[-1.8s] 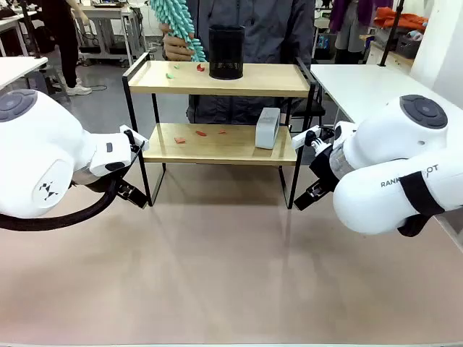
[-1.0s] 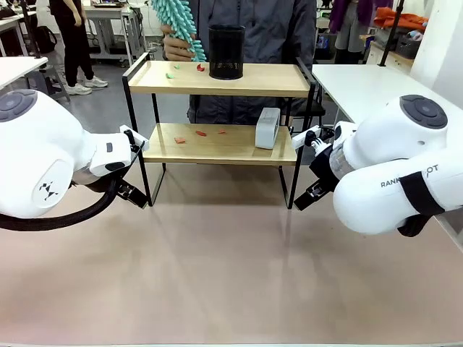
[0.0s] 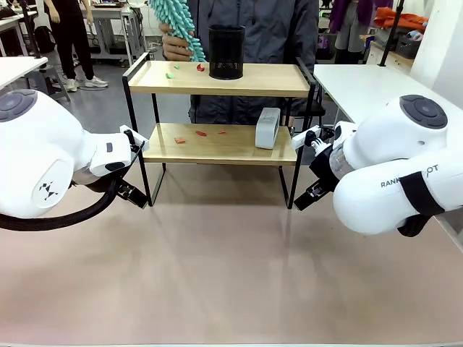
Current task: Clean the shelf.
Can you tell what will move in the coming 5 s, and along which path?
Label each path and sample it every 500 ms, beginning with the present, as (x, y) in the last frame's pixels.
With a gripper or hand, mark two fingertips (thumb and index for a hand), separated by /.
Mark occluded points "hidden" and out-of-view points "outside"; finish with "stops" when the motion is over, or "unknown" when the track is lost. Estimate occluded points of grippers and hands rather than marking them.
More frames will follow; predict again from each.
teal microfiber duster: (171, 13) (170, 13) (168, 12) (156, 11) (128, 29) (98, 69) (97, 85) (96, 81) (95, 76) stops
hand on the left: (192, 33)/(173, 29) (192, 33)/(173, 30) (191, 35)/(171, 33) (183, 38)/(162, 37) (163, 43)/(149, 50) (144, 54)/(139, 71) (143, 60)/(140, 78) (132, 59)/(137, 75) (131, 55)/(137, 72) stops
robot's left gripper: (145, 207)/(120, 191) (148, 205)/(129, 195) outside outside outside outside outside outside (17, 33)/(25, 75) (10, 34)/(20, 78) (61, 68)/(62, 108)
robot's right gripper: (320, 190)/(296, 207) (315, 200)/(292, 211) (449, 124)/(447, 103) outside outside outside stops

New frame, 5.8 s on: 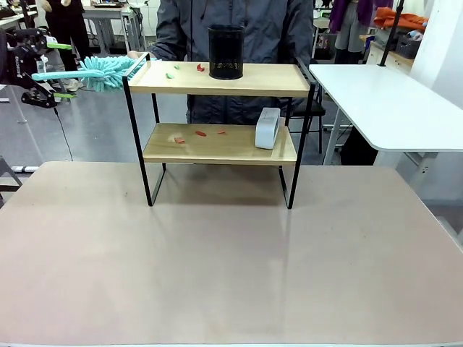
teal microfiber duster: (96, 73) (94, 72) (92, 71) (92, 71) (64, 68) (37, 65) (21, 77) (22, 112) (20, 116) stops
white digital clock: (268, 128) (268, 128) (268, 128) (268, 128) (268, 128) (268, 128) (268, 128) (268, 128) (268, 128) (261, 119) (247, 73)
hand on the left: (130, 54)/(136, 70) (128, 53)/(135, 69) (127, 53)/(133, 69) (127, 53)/(133, 69) (145, 84)/(146, 98) (163, 116)/(160, 126) (174, 135)/(168, 144) (174, 137)/(168, 146) (181, 132)/(176, 141) (201, 137)/(196, 146) (211, 138)/(205, 147)
hand on the right: (276, 130)/(281, 140) (276, 130)/(280, 140) (276, 130)/(280, 140) (276, 130)/(280, 140) (271, 131)/(275, 141) (266, 131)/(271, 141) (264, 132)/(268, 142) (266, 132)/(270, 142) (268, 116)/(279, 123) (258, 107)/(273, 122) (243, 69)/(253, 81)
robot's left gripper: (72, 51)/(77, 95) (78, 59)/(80, 85) (81, 64)/(83, 81) (84, 72)/(85, 77) (79, 70)/(80, 75) outside outside outside outside stops

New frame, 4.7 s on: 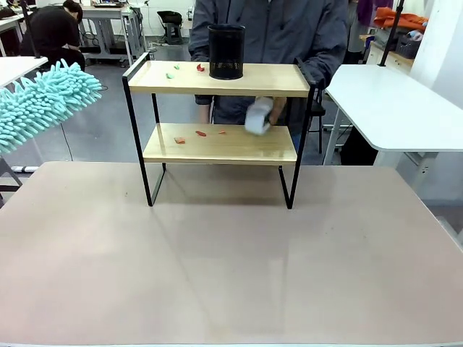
teal microfiber duster: (20, 116) (21, 114) (24, 102) (38, 164) (54, 208) (67, 199) (79, 180) (92, 161) (111, 148) (134, 149) (146, 152)
white digital clock: (259, 116) (246, 41) (238, 8) (235, 7) (236, 6) (242, 4) (256, 4) (269, 3) (274, 2) (266, 1) (263, 0)
hand on the left: (209, 139)/(204, 147) (206, 138)/(201, 147) (195, 137)/(190, 145) (189, 136)/(184, 145) (191, 136)/(186, 145) (197, 136)/(192, 145) (205, 137)/(200, 145) (212, 137)/(207, 146) (214, 137)/(209, 146) (207, 137)/(202, 146) (206, 137)/(201, 146)
hand on the right: (254, 103)/(270, 121) (245, 39)/(246, 49) (246, 9)/(237, 8) (245, 8)/(236, 1) (246, 6)/(237, 0) (253, 4)/(243, 0) (267, 3)/(256, 0) (281, 1)/(268, 0) (288, 0)/(274, 0) (281, 0)/(267, 0) (279, 0)/(264, 0)
robot's left gripper: outside outside outside outside (2, 225)/(4, 223) outside/(0, 228) (60, 198)/(58, 197) (66, 178)/(63, 177) (96, 176)/(91, 176) (125, 177)/(120, 177) (137, 183)/(132, 183)

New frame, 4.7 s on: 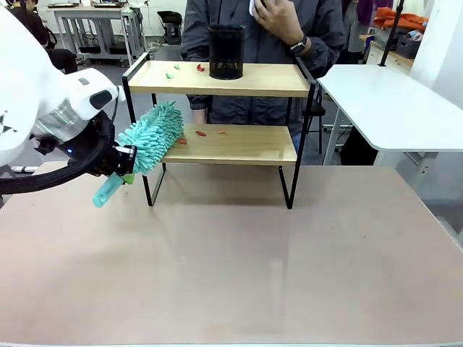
teal microfiber duster: (142, 150) (149, 153) (168, 153) (189, 149) (205, 149) (221, 150) (225, 153) (211, 158) (205, 171) (199, 188) (165, 189)
pink paper scrap: (182, 140) (184, 140) (202, 142) (222, 140) hidden hidden hidden hidden hidden (311, 221) (311, 221)
red paper scrap: (201, 133) (201, 133) (208, 134) (224, 134) hidden hidden hidden hidden hidden (265, 153) hidden
small salmon paper scrap: (222, 132) (222, 132) (222, 132) (226, 131) hidden hidden hidden hidden hidden (256, 134) (256, 134)
robot's left gripper: (131, 181)/(126, 181) (140, 185)/(135, 185) (157, 183)/(152, 183) (179, 179)/(174, 179) (186, 175)/(181, 175) (199, 181)/(195, 179) (203, 192)/(200, 189) (187, 185)/(184, 183) (179, 198)/(176, 196) (164, 209)/(163, 205) (123, 214)/(123, 211)

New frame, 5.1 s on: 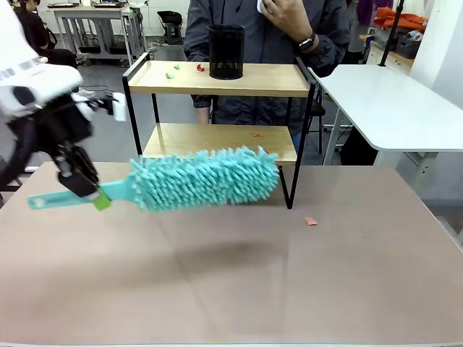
teal microfiber duster: (155, 187) (59, 150) (56, 148) (75, 155) (108, 154) (150, 148) (182, 142) (189, 138) (184, 135) (180, 139) (196, 143)
robot's left gripper: (111, 210)/(111, 207) (22, 179)/(21, 178) (5, 184)/(4, 183) (17, 186)/(15, 185) (74, 187)/(72, 186) (129, 178)/(125, 177) (165, 172)/(161, 171) (179, 166)/(175, 165) (173, 163)/(169, 163) (163, 169)/(159, 169) (186, 173)/(181, 172)

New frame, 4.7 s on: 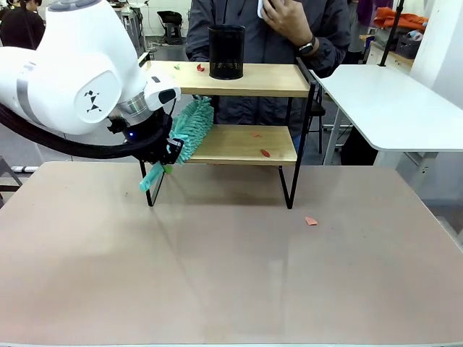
teal microfiber duster: (181, 141) (206, 145) (229, 146) (233, 149) (206, 160) (177, 172) (124, 161) (41, 91) (3, 87) (3, 90) (3, 94)
white digital clock: (270, 1) (273, 1) (275, 1) (276, 2) (277, 2) (277, 3) (275, 4) (269, 10) (242, 56) (245, 99) (246, 125)
red paper scrap: (265, 153) (265, 153) (265, 153) (273, 158) (262, 197) (258, 211) stops
small salmon paper scrap: (256, 134) (256, 134) (273, 140) (289, 150) (272, 174) (255, 200) (249, 210) stops
hand on the right: (286, 0)/(271, 0) (289, 0)/(275, 0) (292, 0)/(277, 0) (293, 0)/(279, 0) (294, 0)/(279, 0) (293, 0)/(279, 0) (292, 0)/(277, 0) (282, 0)/(268, 3) (250, 49)/(245, 56) (246, 85)/(252, 95) (237, 98)/(261, 108)
robot's left gripper: (171, 172)/(167, 171) (195, 175)/(191, 174) (213, 174)/(209, 172) (207, 171)/(204, 168) (169, 174)/(168, 171) (134, 193)/(134, 189) (90, 190)/(90, 187) outside outside outside outside

